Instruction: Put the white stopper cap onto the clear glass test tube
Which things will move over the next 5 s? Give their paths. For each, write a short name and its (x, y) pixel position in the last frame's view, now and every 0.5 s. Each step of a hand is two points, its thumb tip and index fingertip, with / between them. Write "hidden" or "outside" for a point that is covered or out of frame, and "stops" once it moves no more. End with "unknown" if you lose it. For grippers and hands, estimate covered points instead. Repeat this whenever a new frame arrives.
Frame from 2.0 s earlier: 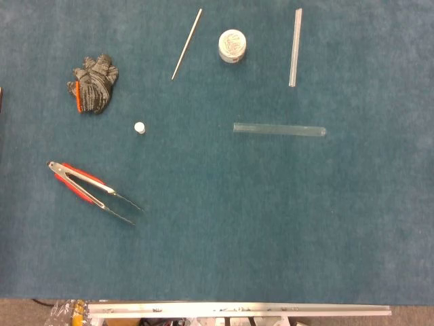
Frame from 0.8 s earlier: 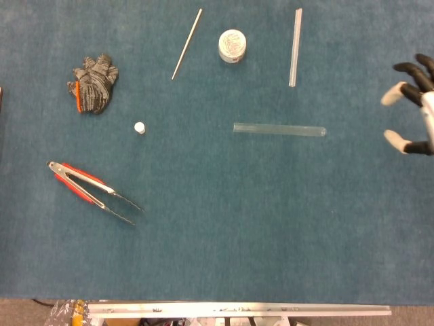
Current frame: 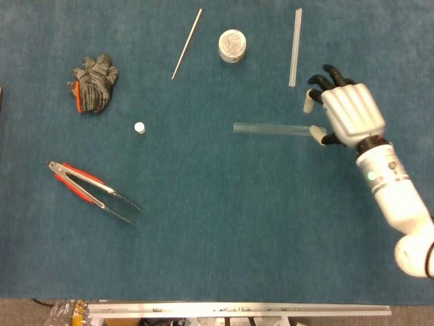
clear glass test tube: (279, 130) (279, 130) (279, 130) (279, 130) (278, 130) (279, 122) (306, 96) (334, 88) (343, 92) (351, 91) (357, 91)
left robot hand: outside outside outside outside outside (0, 170)/(3, 125) (48, 159)/(62, 124) (101, 152)/(114, 131) (133, 144)/(144, 130) (145, 136)/(153, 124) (147, 132)/(154, 122)
right robot hand: (312, 128)/(307, 111) (287, 137)/(282, 122) (277, 137)/(273, 124) (277, 137)/(273, 124) (275, 136)/(273, 125) (276, 127)/(271, 117) (298, 104)/(293, 91) (325, 96)/(320, 82) (334, 99)/(329, 86) (341, 98)/(337, 85) (346, 98)/(342, 85)

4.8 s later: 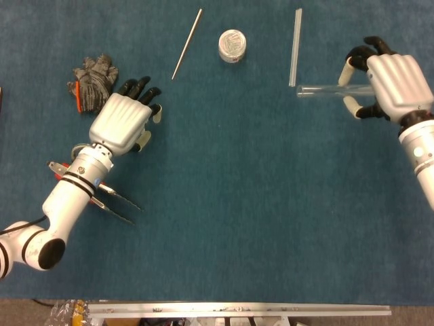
clear glass test tube: (356, 90) (358, 91) (358, 91) (357, 92) (356, 92) (357, 92) (359, 92) (361, 91) (350, 95) (309, 109) (266, 122)
white stopper cap: (140, 128) (140, 128) (140, 128) (140, 128) (140, 128) (140, 128) (140, 128) (141, 129) (135, 120) (111, 109) (103, 103)
left robot hand: (149, 132)/(157, 122) (143, 130)/(151, 122) (140, 131)/(146, 121) (137, 131)/(143, 121) (135, 132)/(141, 122) (136, 133)/(142, 122) (137, 133)/(143, 123) (138, 134)/(144, 124) (131, 125)/(137, 115) (106, 114)/(112, 103) (98, 109)/(104, 96)
right robot hand: (346, 98)/(341, 85) (347, 98)/(343, 86) (347, 98)/(343, 86) (346, 99)/(341, 87) (345, 99)/(340, 87) (346, 99)/(341, 87) (348, 99)/(343, 86) (349, 97)/(345, 86) (338, 102)/(334, 90) (296, 115)/(290, 103) (253, 128)/(247, 116)

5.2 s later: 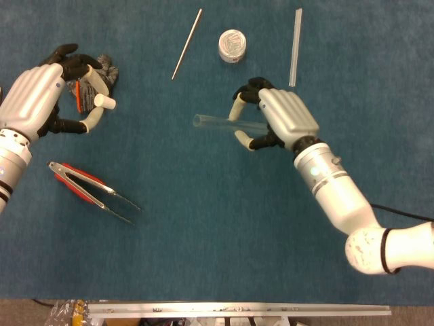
clear glass test tube: (250, 127) (227, 132) (214, 131) (205, 132) (202, 131) (203, 129) stops
white stopper cap: (105, 102) (119, 109) (132, 115) (144, 117) (144, 110) (144, 111) (145, 113) (145, 114) (146, 115) (150, 117) (152, 117)
left robot hand: (100, 108)/(106, 94) (115, 114)/(121, 101) (126, 121)/(132, 107) (140, 122)/(146, 109) (139, 116)/(145, 103) (140, 117)/(146, 104) (141, 119)/(147, 106) (141, 121)/(147, 108) (142, 121)/(148, 108) (146, 123)/(152, 110) (147, 123)/(154, 108)
right robot hand: (237, 132)/(232, 120) (215, 137)/(210, 125) (202, 136)/(197, 124) (194, 135)/(189, 123) (191, 135)/(186, 123) (191, 133)/(186, 121) stops

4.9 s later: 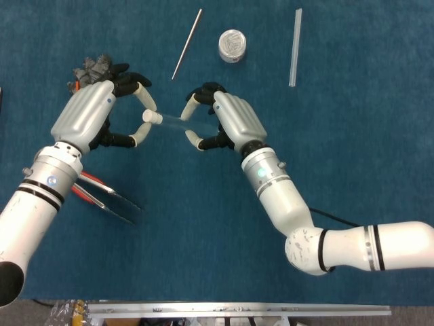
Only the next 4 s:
clear glass test tube: (201, 128) (203, 124) (230, 124) (253, 130) (248, 139) stops
white stopper cap: (153, 117) (150, 117) (178, 133) (205, 141) (203, 155) stops
left robot hand: (149, 123)/(155, 110) (141, 123)/(151, 102) (117, 116)/(132, 87) (73, 104)/(88, 71) (56, 109)/(71, 76) (54, 112)/(69, 77) (33, 107)/(45, 68) outside outside
right robot hand: (188, 132)/(183, 120) (191, 130)/(187, 117) (227, 131)/(222, 120) (252, 137)/(248, 126) (246, 145)/(241, 136) (249, 142)/(237, 113) (278, 121)/(265, 81) (355, 122)/(347, 73) outside

